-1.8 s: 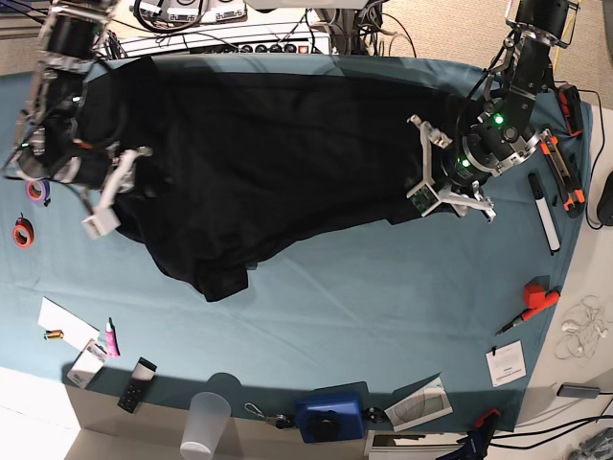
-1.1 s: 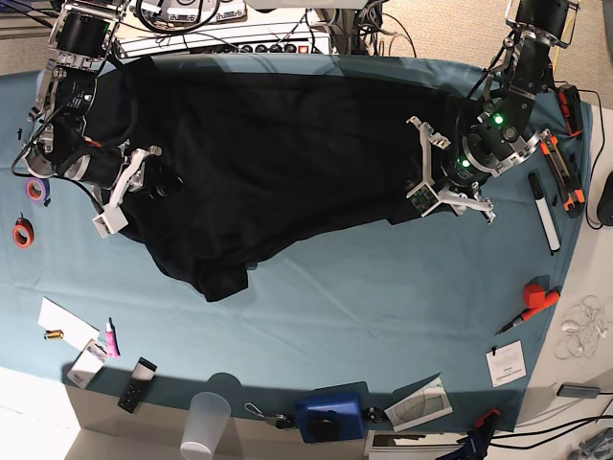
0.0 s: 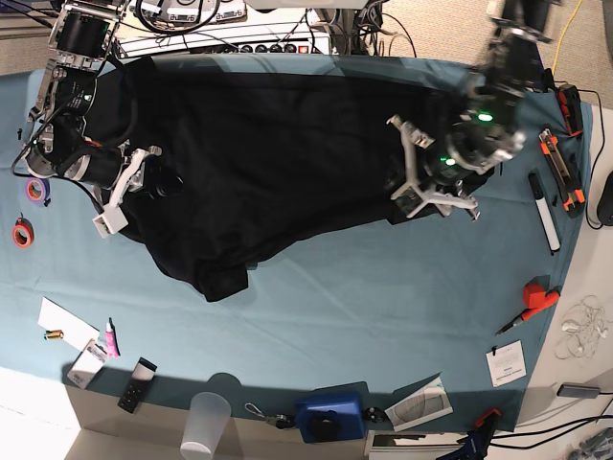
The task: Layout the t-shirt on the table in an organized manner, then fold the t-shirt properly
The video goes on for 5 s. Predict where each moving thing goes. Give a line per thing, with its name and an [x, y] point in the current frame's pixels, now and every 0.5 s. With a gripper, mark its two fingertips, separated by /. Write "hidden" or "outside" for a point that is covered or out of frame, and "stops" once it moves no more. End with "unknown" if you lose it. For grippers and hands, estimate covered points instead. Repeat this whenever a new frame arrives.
black t-shirt: [262, 159] [262, 159] [262, 160] [263, 166] [263, 170] [263, 171] [263, 171] [267, 172] [269, 172] [272, 174] [277, 177]
robot's left gripper: [409, 213]/[389, 193] [414, 215]/[402, 203] [420, 207]/[417, 205] [423, 218]/[420, 216] [438, 233]/[420, 217] [422, 221]/[406, 203] [444, 225]/[427, 209] [454, 252]/[436, 238] [441, 259]/[424, 243] [455, 276]/[439, 264] [449, 273]/[448, 272]

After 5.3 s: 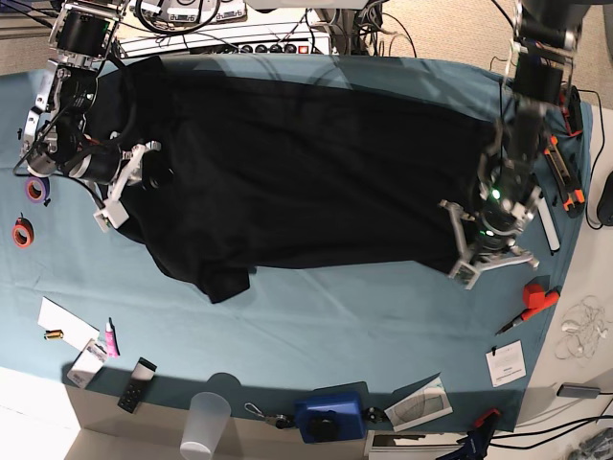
black t-shirt: [280, 178] [282, 180] [285, 182] [285, 182] [285, 182] [285, 182] [281, 190] [274, 203] stops
robot's left gripper: [480, 268]/[478, 267] [485, 280]/[483, 279] [485, 295]/[466, 287] [550, 296]/[528, 294] [594, 266]/[575, 267] [592, 267]/[573, 267] [592, 267]/[573, 268] [590, 266]/[571, 267] [567, 263]/[548, 261] [483, 210]/[470, 202] [426, 191]/[417, 183]
robot's right gripper: [171, 168]/[164, 171] [160, 150]/[152, 153] [148, 208]/[132, 214] [154, 263]/[136, 268] [176, 258]/[158, 262] [188, 258]/[186, 259] [124, 315]/[122, 315] [132, 272]/[117, 272] [88, 318]/[74, 314] [97, 305]/[84, 302] [115, 271]/[102, 270]

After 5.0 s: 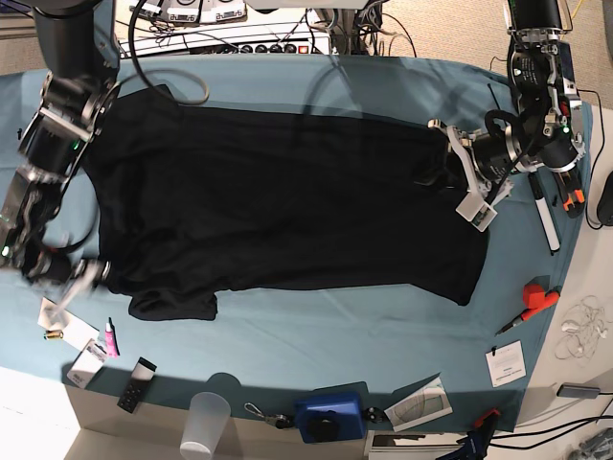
black t-shirt: [274, 203] [275, 202] [275, 200] [276, 200] [276, 200] [277, 199] [280, 195] stops
robot's right gripper: [115, 271]/[102, 270] [128, 218]/[115, 217] [137, 168]/[124, 170] [106, 265]/[91, 265] [144, 276]/[130, 276] [148, 262]/[146, 262] [143, 243]/[141, 244] [166, 181]/[159, 185] [153, 225]/[137, 232] [127, 211]/[106, 213] [131, 227]/[118, 229]

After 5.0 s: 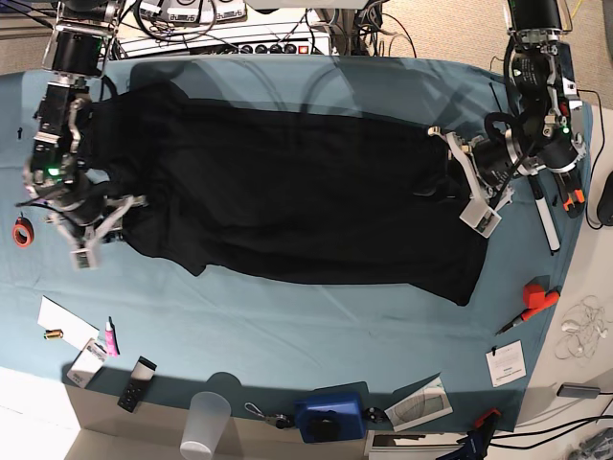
black t-shirt: [283, 192] [283, 192] [283, 192] [283, 192] [284, 193] [281, 197] [281, 197] [281, 197] [281, 203] [284, 211] [289, 218]
robot's left gripper: [426, 202]/[416, 195] [417, 202]/[407, 195] [417, 202]/[407, 195] [416, 202]/[407, 195] [417, 202]/[407, 195] [454, 268]/[442, 263] [479, 322]/[456, 312] [476, 301]/[455, 295] [472, 303]/[471, 303] [485, 323]/[483, 324] [501, 315]/[500, 315]
robot's right gripper: [131, 227]/[118, 229] [125, 252]/[124, 252] [119, 229]/[104, 233] [144, 221]/[129, 223] [129, 247]/[128, 247] [118, 266]/[116, 267] [116, 266]/[115, 266] [113, 265]/[112, 265] [113, 267]/[112, 267] [101, 321]/[99, 321] [108, 301]/[107, 301]

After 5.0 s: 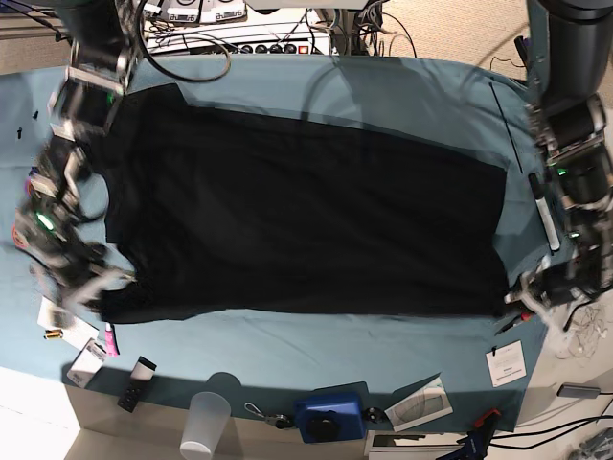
black t-shirt: [289, 218] [283, 201] [276, 184] [272, 177] [268, 173] [266, 171] [266, 171] [266, 170] [277, 169] [286, 171] [288, 171]
robot's left gripper: [501, 315]/[500, 315] [488, 296]/[487, 296] [500, 253]/[499, 253] [491, 232]/[489, 232] [493, 225]/[491, 225] [498, 213]/[478, 206] [487, 202]/[467, 201] [462, 198]/[458, 198] [507, 206]/[505, 206] [498, 218]/[496, 217] [532, 211]/[510, 206]
robot's right gripper: [108, 301]/[107, 301] [101, 266]/[100, 266] [86, 228]/[85, 228] [90, 180]/[89, 180] [71, 163]/[69, 163] [88, 145]/[86, 145] [93, 146]/[81, 146] [93, 148]/[81, 149] [92, 166]/[80, 166] stops

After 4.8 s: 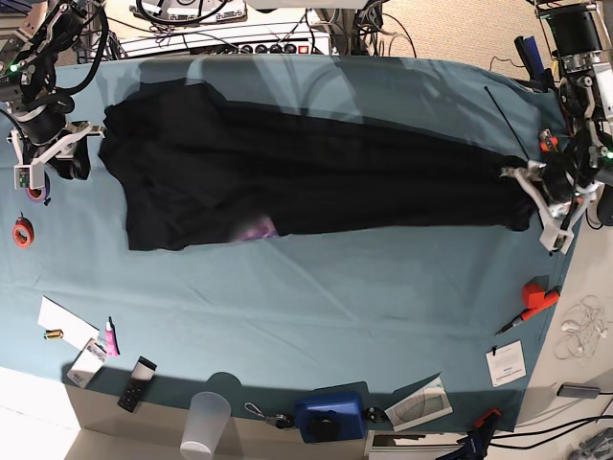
black t-shirt: [288, 171] [288, 172] [286, 174] [284, 176] [284, 176] [287, 179] [266, 173] [259, 173] [252, 173] stops
robot's left gripper: [521, 213]/[517, 212] [523, 217]/[497, 210] [514, 218]/[484, 211] [499, 201]/[481, 199] [484, 206]/[480, 206] [496, 242]/[492, 241] [422, 217]/[418, 215] [331, 212]/[326, 210] [303, 215]/[271, 194] [341, 239]/[306, 222] [321, 200]/[296, 186]

